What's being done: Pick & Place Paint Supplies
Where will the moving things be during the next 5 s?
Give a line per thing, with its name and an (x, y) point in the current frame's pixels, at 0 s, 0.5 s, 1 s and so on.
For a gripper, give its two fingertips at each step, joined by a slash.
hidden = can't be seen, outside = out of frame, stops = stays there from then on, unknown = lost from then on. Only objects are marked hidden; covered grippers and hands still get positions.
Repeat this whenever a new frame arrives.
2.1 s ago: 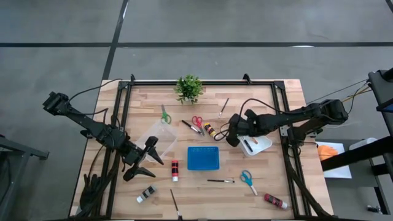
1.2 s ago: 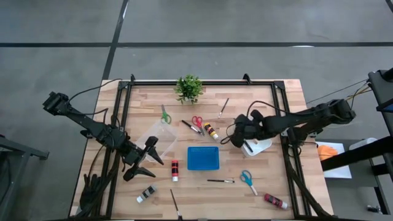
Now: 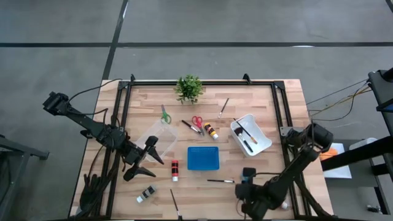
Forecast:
short black paintbrush: (221, 181) (221, 181) (221, 181) (221, 181) (221, 181) (221, 181) (221, 181) (220, 181) (219, 183) (216, 183) (215, 174)
robot's right gripper: (236, 186)/(236, 185) (235, 184)/(236, 177) (235, 184)/(236, 177) (235, 183)/(236, 176) (233, 183)/(234, 176) (233, 183)/(234, 176) (233, 182)/(233, 182) (232, 182)/(232, 182) (231, 182)/(231, 182) (228, 183)/(228, 183) (226, 173)/(226, 173)

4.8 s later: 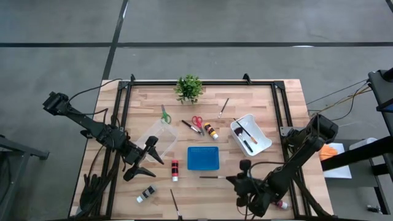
short black paintbrush: (214, 177) (216, 169) (219, 159) (229, 144) (241, 130) (246, 126) (246, 127) (246, 130) stops
robot's right gripper: (226, 177)/(226, 177) (226, 169)/(226, 169) (228, 161)/(228, 161) (238, 148)/(238, 148) (248, 137)/(248, 137) (252, 135)/(252, 135) (254, 138)/(254, 138) stops

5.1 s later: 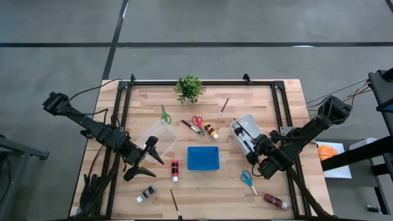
robot's left gripper: (164, 165)/(156, 177) (164, 165)/(156, 177) (164, 165)/(156, 177) (164, 165)/(156, 177) (179, 177)/(170, 188) (183, 207)/(173, 216) (182, 219)/outside (183, 220)/outside (184, 218)/outside (185, 218)/outside (183, 217)/(179, 220)
robot's right gripper: (251, 140)/(252, 139) (249, 141)/(253, 137) (242, 146)/(245, 141) (231, 159)/(233, 153) stops

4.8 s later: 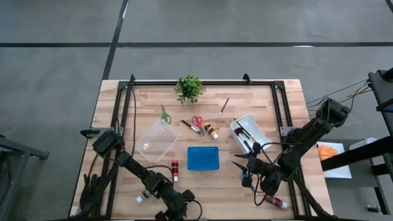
long thin black paintbrush: hidden hidden hidden hidden (185, 202) (182, 199) (180, 200) (178, 207) (177, 208) stops
robot's left gripper: (184, 217)/outside (181, 218)/(181, 218) (181, 218)/(181, 218) (193, 215)/(193, 215) (192, 217)/(192, 218) (177, 207)/(177, 207) (174, 210)/(174, 211) (173, 219)/(172, 219) outside outside outside
robot's right gripper: (232, 161)/(234, 155) (232, 161)/(234, 155) (232, 161)/(234, 155) (232, 160)/(234, 154) (227, 168)/(228, 162) (211, 186)/(211, 179) (191, 199)/(189, 192) (184, 204)/(181, 197) (186, 208)/(183, 201) (185, 203)/(182, 197) (187, 204)/(183, 198)

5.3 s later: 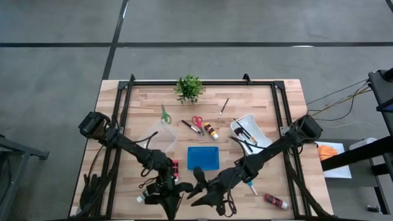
long thin black paintbrush: (177, 207) (177, 207) (183, 208) (187, 209) (181, 203) (183, 195) (190, 191) (190, 193) (191, 195) (193, 194) (196, 191)
robot's left gripper: outside (169, 220)/(169, 220) outside outside (165, 216)/(165, 216) (177, 202)/(177, 202) (185, 204)/(185, 204) (185, 205)/(185, 206) (186, 211)/(186, 211) (192, 209)/(192, 209) (194, 207)/(194, 207)
robot's right gripper: (191, 206)/(187, 200) (191, 206)/(187, 199) (189, 191)/(187, 185) (193, 190)/(192, 184) (193, 191)/(192, 186) (192, 194)/(191, 189) (192, 192)/(191, 187) (192, 192)/(191, 186) (192, 194)/(191, 188) (195, 193)/(194, 187) (197, 193)/(195, 186)

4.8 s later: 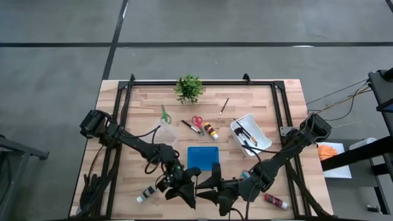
long thin black paintbrush: (196, 192) (196, 189) (194, 190) (198, 182) hidden hidden hidden hidden hidden hidden hidden
robot's left gripper: (193, 208)/(193, 208) (193, 205)/(193, 205) (191, 206)/(190, 206) (199, 197)/(198, 198) (185, 205)/(185, 205) (181, 206)/(181, 206) (205, 183)/(205, 183) (216, 153)/(216, 153) (207, 157)/(207, 157) (205, 164)/(205, 165) (196, 179)/(196, 179)
robot's right gripper: (196, 194)/(195, 187) (198, 194)/(196, 188) (199, 199)/(197, 193) (200, 189)/(199, 183) (209, 188)/(207, 185) (206, 182)/(204, 182) (208, 183)/(206, 183) (213, 180)/(214, 177) (222, 167)/(225, 163) (221, 162)/(222, 159) (220, 162)/(222, 158)

